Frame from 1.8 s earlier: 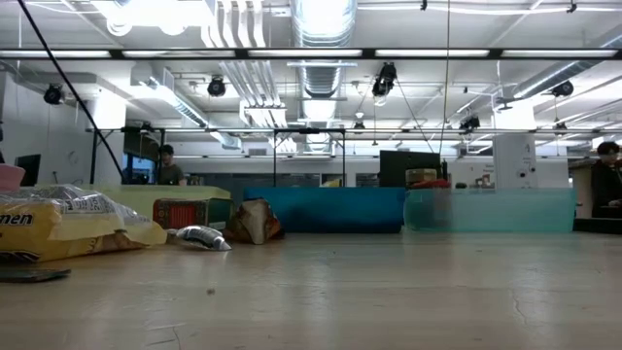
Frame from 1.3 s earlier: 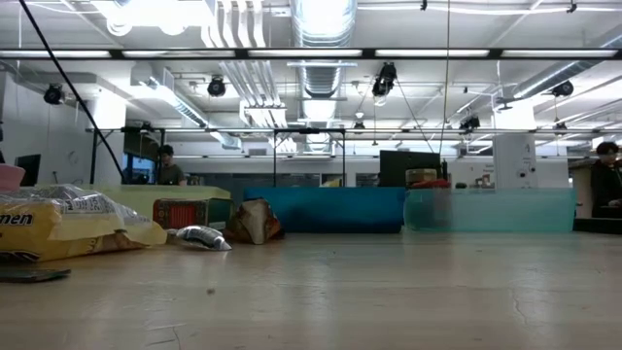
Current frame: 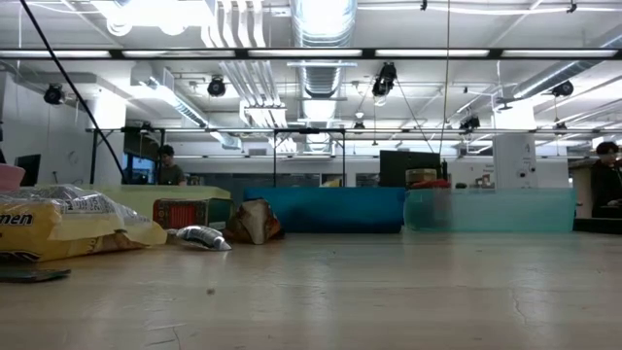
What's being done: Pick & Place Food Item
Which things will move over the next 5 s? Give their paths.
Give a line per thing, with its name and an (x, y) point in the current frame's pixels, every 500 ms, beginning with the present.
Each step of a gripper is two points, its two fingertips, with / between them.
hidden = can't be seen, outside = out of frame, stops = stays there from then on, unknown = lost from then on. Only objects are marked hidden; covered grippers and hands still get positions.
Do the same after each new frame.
robot's right gripper: outside outside outside outside outside outside outside outside outside outside (401, 48)/(412, 59)

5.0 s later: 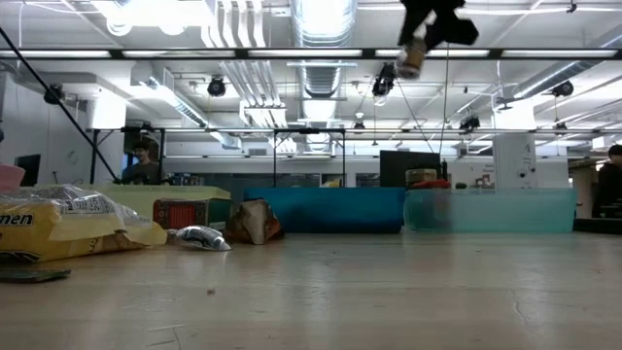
small jar with clear lid: (412, 57) (449, 131) (463, 188) (465, 195) (468, 203) (470, 210) stops
robot's left gripper: outside outside outside outside outside outside (238, 30)/outside (217, 95)/(203, 69) (203, 157)/(171, 150) (184, 204)/(152, 205) (191, 231)/(160, 238)
robot's right gripper: (401, 48)/(412, 59) (446, 129)/(460, 135) (448, 182)/(463, 185) (455, 198)/(470, 201) (456, 206)/(477, 210) (451, 199)/(477, 205) (458, 150)/(483, 164) (421, 65)/(430, 96) (403, 54)/(410, 88) (404, 58)/(411, 93) (404, 59)/(412, 94)

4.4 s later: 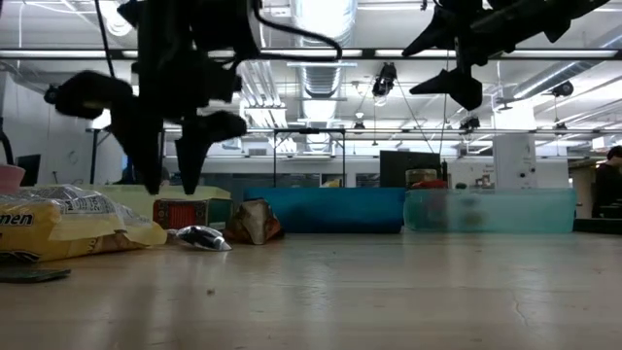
metal utensil with wooden handle: (173, 238) (173, 238) (174, 238) (173, 212) (169, 147) (156, 126) (154, 148) (163, 186) hidden hidden hidden
robot's left gripper: (188, 193)/(154, 192) (190, 226)/(158, 232) (168, 244)/(153, 247) (161, 239)/(154, 240) (167, 161)/(161, 161) (163, 130)/(163, 129) (155, 154)/(156, 153) (164, 192)/(166, 192) (144, 216)/(147, 216) (144, 218)/(148, 218) (141, 219)/(156, 217)

